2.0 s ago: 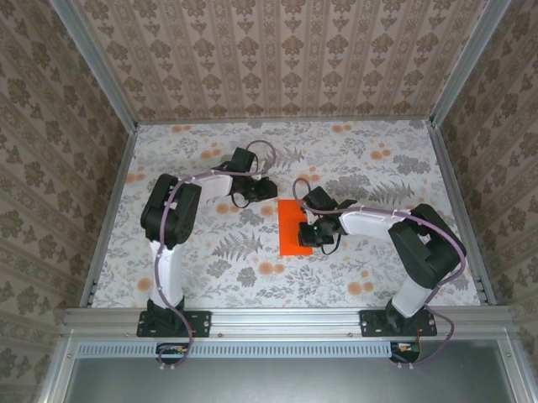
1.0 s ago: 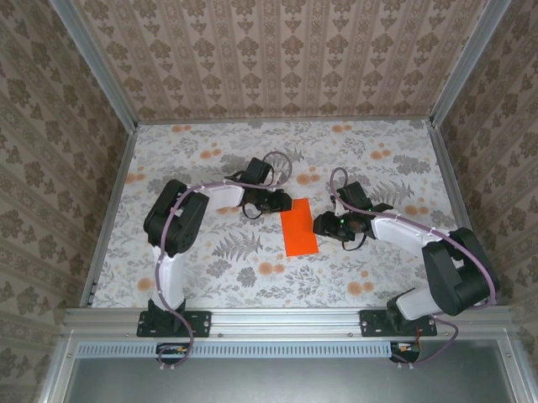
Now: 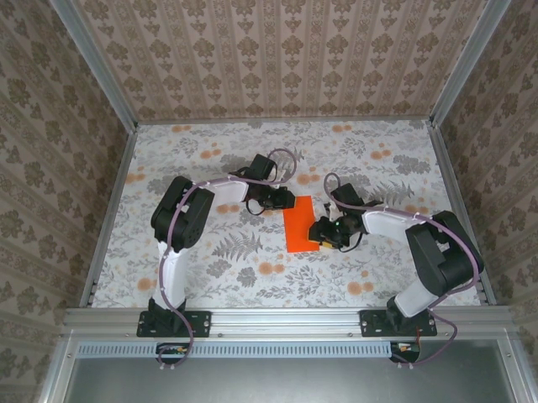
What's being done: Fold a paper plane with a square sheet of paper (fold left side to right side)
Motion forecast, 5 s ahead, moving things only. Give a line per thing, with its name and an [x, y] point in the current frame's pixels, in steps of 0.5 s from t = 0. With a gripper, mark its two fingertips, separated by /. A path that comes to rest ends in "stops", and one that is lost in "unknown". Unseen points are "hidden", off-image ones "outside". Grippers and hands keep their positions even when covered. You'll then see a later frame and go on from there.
robot's left gripper: [289, 207]/[293, 206] [289, 207]/[293, 206] [290, 207]/[293, 206] [290, 207]/[294, 206] [290, 206]/[294, 206] [291, 208]/[296, 207] [289, 227]/[294, 227] stops
robot's right gripper: [310, 240]/[320, 243] [306, 238]/[316, 242] [304, 233]/[315, 237] [304, 229]/[317, 231] [306, 226]/[320, 229] [309, 226]/[324, 229] [310, 226]/[324, 230] [306, 230]/[320, 234] [305, 236]/[319, 240] stops

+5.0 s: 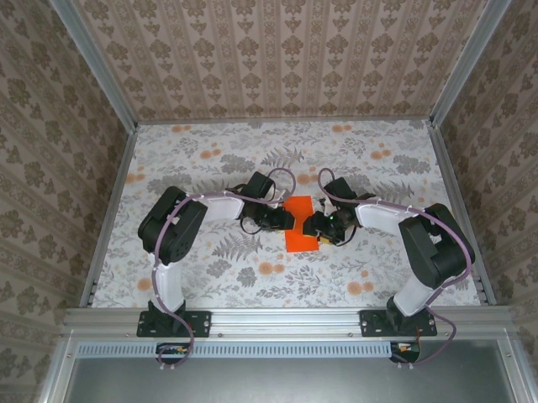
robot's left gripper: [289, 229]/[293, 228] [289, 229]/[293, 228] [289, 229]/[293, 228] [288, 228]/[293, 228] [275, 216]/[286, 218] [277, 221]/[289, 230] [292, 231]/[305, 248] [301, 231]/[316, 250] [303, 236]/[311, 246] [305, 242]/[305, 242] [304, 239]/[304, 239]
robot's right gripper: [304, 235]/[317, 240] [303, 236]/[315, 241] [302, 236]/[315, 243] [303, 229]/[315, 235] [300, 216]/[310, 223] [296, 210]/[305, 216] [301, 212]/[301, 212] [302, 216]/[303, 217] [301, 216]/[302, 217] [301, 216]/[305, 219] [307, 197]/[317, 203]

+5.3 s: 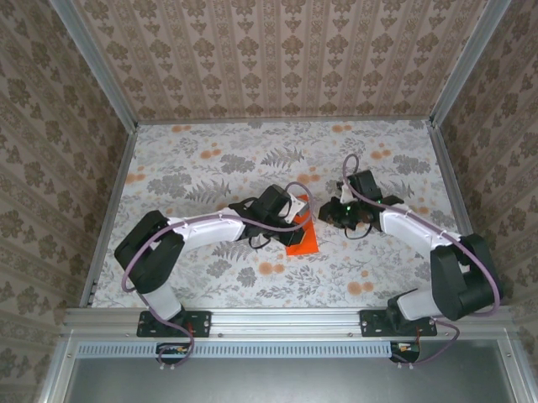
robot's left gripper: [302, 237]/[302, 237] [298, 238]/[298, 238] [292, 234]/[292, 234] [288, 233]/[288, 233] stops
robot's right gripper: [318, 217]/[321, 218] [312, 245]/[312, 245] stops

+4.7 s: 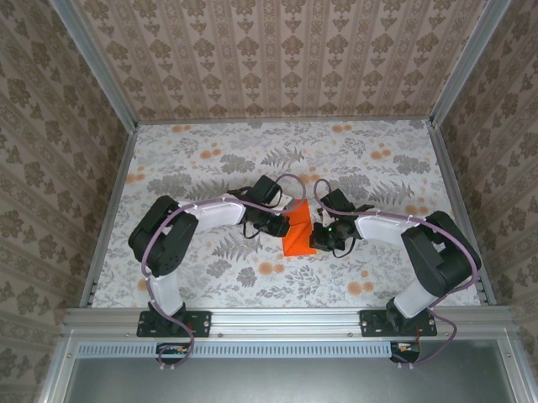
robot's right gripper: [312, 247]/[312, 247] [312, 247]/[312, 247] [312, 247]/[312, 247] [312, 247]/[312, 247] [312, 247]/[312, 247] [312, 247]/[312, 247] [312, 247]/[312, 247] [312, 247]/[312, 247] [312, 239]/[312, 239] [298, 231]/[298, 231] [295, 229]/[295, 229]

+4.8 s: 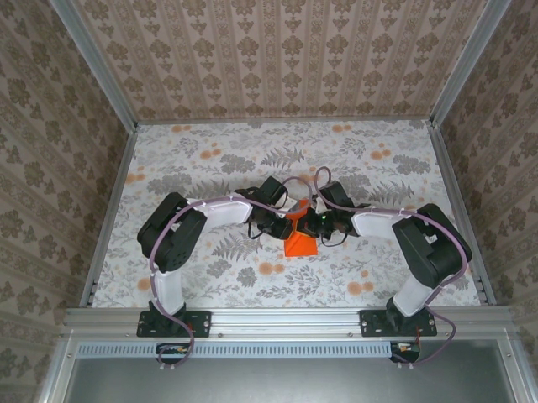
robot's left gripper: [287, 235]/[288, 235] [286, 235]/[288, 235] [287, 235]/[288, 235] [283, 225]/[289, 228] [293, 245]/[298, 246] [293, 251]/[298, 253] [289, 253]/[294, 254] [289, 253]/[292, 254] stops
robot's right gripper: [296, 230]/[296, 230] [297, 233]/[297, 233] [300, 236]/[300, 236] [300, 236]/[300, 236] [300, 236]/[300, 236] [300, 236]/[300, 236] [300, 236]/[300, 236] [300, 235]/[300, 235] [296, 236]/[296, 236] stops

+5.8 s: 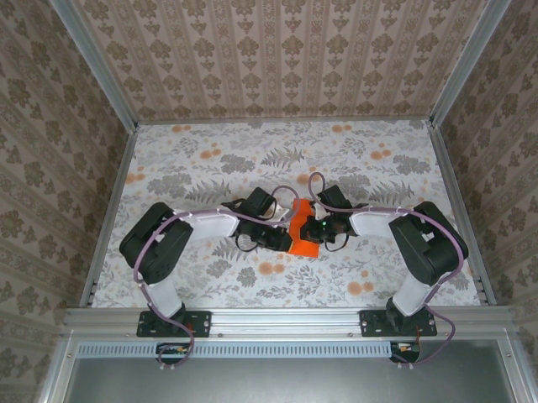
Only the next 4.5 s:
robot's right gripper: [301, 237]/[301, 237] [301, 237]/[301, 237] [298, 239]/[298, 239] [296, 244]/[296, 244] [300, 243]/[300, 243] [307, 239]/[307, 239] [314, 235]/[315, 235] [321, 232]/[321, 232] [319, 224]/[320, 224] [311, 234]/[311, 234]

